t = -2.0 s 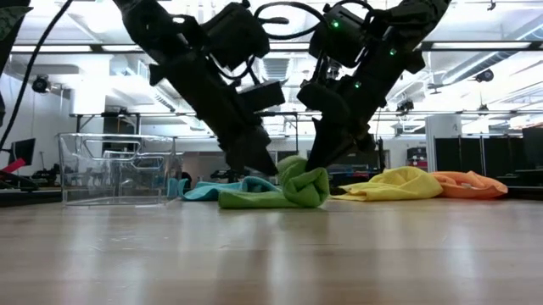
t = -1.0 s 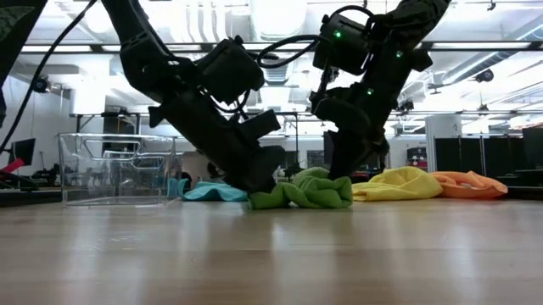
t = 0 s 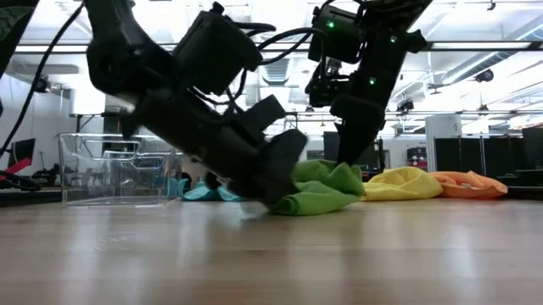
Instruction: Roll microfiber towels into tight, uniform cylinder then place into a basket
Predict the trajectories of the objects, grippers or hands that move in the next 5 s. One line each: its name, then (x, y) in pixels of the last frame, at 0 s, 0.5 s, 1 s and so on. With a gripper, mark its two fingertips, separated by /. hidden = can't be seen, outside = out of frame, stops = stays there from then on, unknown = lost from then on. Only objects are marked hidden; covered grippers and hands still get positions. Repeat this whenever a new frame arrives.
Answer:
green microfiber towel: (315, 188) (323, 191) (323, 191) (325, 194) (328, 193) (328, 193) (328, 194) stops
robot's left gripper: (299, 209)/(299, 209) (291, 175)/(291, 175) (317, 161)/(317, 161) (322, 175)/(322, 175) (319, 197)/(319, 197) stops
robot's right gripper: (340, 174)/(340, 174) (350, 176)/(350, 176) (349, 174)/(349, 174) (348, 174)/(348, 174) (344, 172)/(344, 171) (350, 159)/(354, 161) (355, 172)/(364, 175) (353, 163)/(363, 171) (373, 190)/(380, 193) (359, 148)/(360, 148) (334, 188)/(334, 188)

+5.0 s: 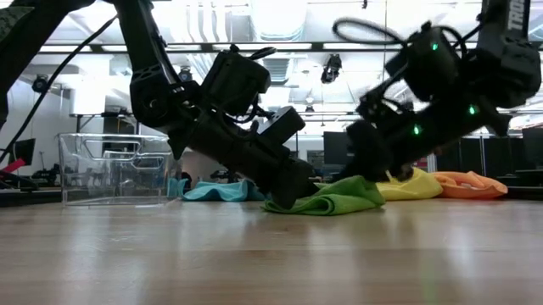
green microfiber towel: (329, 197) (328, 198) (328, 198) (328, 197) (328, 197) (328, 197) (328, 197) (328, 197) (327, 197) (344, 194) (345, 193)
robot's left gripper: (321, 198)/(321, 198) (324, 164)/(324, 164) (328, 193)/(328, 193) (325, 196)/(325, 196) (325, 197)/(325, 197) (325, 198)/(325, 198) (325, 198)/(325, 198) (325, 198)/(325, 198) (324, 192)/(324, 192) (327, 174)/(327, 174) (323, 183)/(323, 183)
robot's right gripper: (334, 188)/(334, 188) (338, 197)/(338, 197) (338, 198)/(338, 198) (344, 167)/(344, 167) (357, 195)/(357, 195) (388, 157)/(388, 158) (381, 183)/(395, 197) (366, 192)/(379, 203) (376, 200)/(376, 200) (383, 186)/(383, 186) (382, 188)/(382, 188)

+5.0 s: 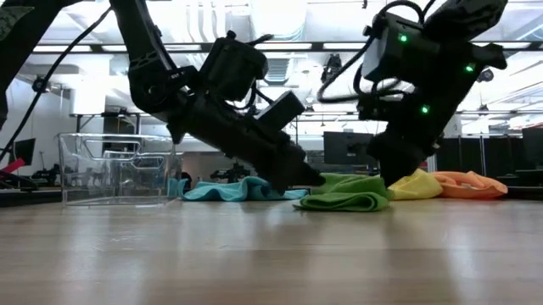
green microfiber towel: (345, 193) (340, 190) (336, 189) (333, 190) (328, 186) (330, 184) (331, 184) (331, 184) (322, 182) (307, 183) (306, 188)
robot's left gripper: (323, 183)/(323, 183) (323, 185)/(323, 185) (324, 198)/(324, 198) (323, 195)/(323, 195) (306, 177)/(306, 177) (316, 175)/(316, 175) (313, 197)/(313, 197) (294, 155)/(294, 155) (301, 138)/(301, 138) (303, 116)/(303, 116) (308, 145)/(308, 145)
robot's right gripper: (382, 188)/(382, 188) (375, 176)/(375, 176) (358, 171)/(358, 171) (362, 176)/(362, 176) (356, 165)/(356, 165) (362, 162)/(362, 162) (364, 167)/(364, 167) (370, 179)/(369, 179) (358, 201)/(358, 201) (342, 189)/(342, 189) (337, 187)/(337, 187)

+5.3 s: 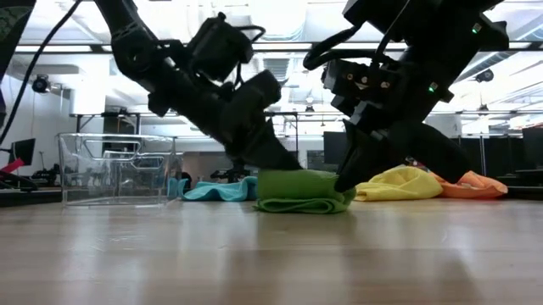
robot's left gripper: (301, 174)/(301, 174) (296, 200)/(296, 200) (294, 201)/(294, 201) (294, 200)/(294, 200) (285, 190)/(285, 190) (297, 128)/(297, 128) (303, 183)/(303, 183) (297, 193)/(297, 193) stops
robot's right gripper: (337, 187)/(337, 187) (339, 169)/(338, 167) (326, 146)/(327, 144) (308, 180)/(308, 179) (309, 202)/(309, 201) (310, 203)/(310, 203) (309, 202)/(309, 202) (308, 201)/(308, 201) (312, 155)/(312, 155) (317, 177)/(317, 177) (322, 191)/(322, 191)

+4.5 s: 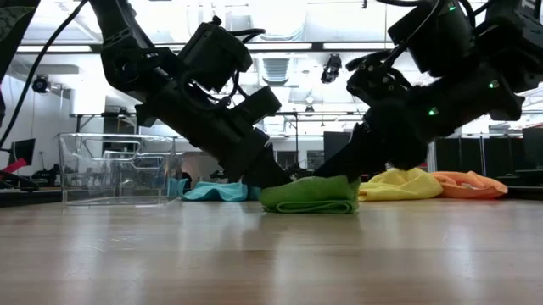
robot's left gripper: (295, 194)/(295, 194) (296, 194)/(296, 194) (295, 194)/(295, 194) (295, 194)/(295, 194) (299, 174)/(299, 174) (307, 162)/(307, 162) (306, 180)/(306, 180) (304, 210)/(304, 210) (307, 204)/(307, 204) (307, 204)/(307, 204) (299, 179)/(299, 179)
robot's right gripper: (317, 177)/(317, 177) (322, 191)/(322, 191) (322, 148)/(317, 150) (326, 157)/(327, 157) (325, 192)/(325, 192) (325, 198)/(325, 198) (322, 195)/(322, 195) (321, 173)/(321, 173) (313, 169)/(313, 169) (315, 185)/(316, 185) (325, 200)/(325, 200)

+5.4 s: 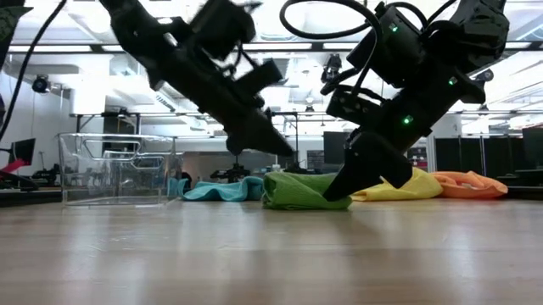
green microfiber towel: (305, 191) (305, 191) (305, 191) (306, 193) (308, 191) (308, 191) (308, 192) (308, 193) (304, 192) (264, 145) (229, 97)
robot's left gripper: (292, 156)/(292, 156) (295, 161)/(295, 161) (296, 146)/(296, 135) (295, 187)/(296, 168) (306, 163)/(307, 149) (298, 189)/(296, 177) (303, 189)/(301, 176) (308, 202)/(307, 189) (305, 200)/(305, 199) (272, 156)/(272, 155) (194, 77)/(193, 77)
robot's right gripper: (327, 203)/(327, 203) (329, 206)/(329, 206) (330, 207)/(330, 207) (330, 207)/(330, 207) (330, 207)/(330, 207) (329, 206)/(329, 206) (329, 206)/(329, 206) (328, 205)/(328, 205) (327, 204)/(327, 204) (320, 142)/(320, 142) (324, 143)/(324, 143)

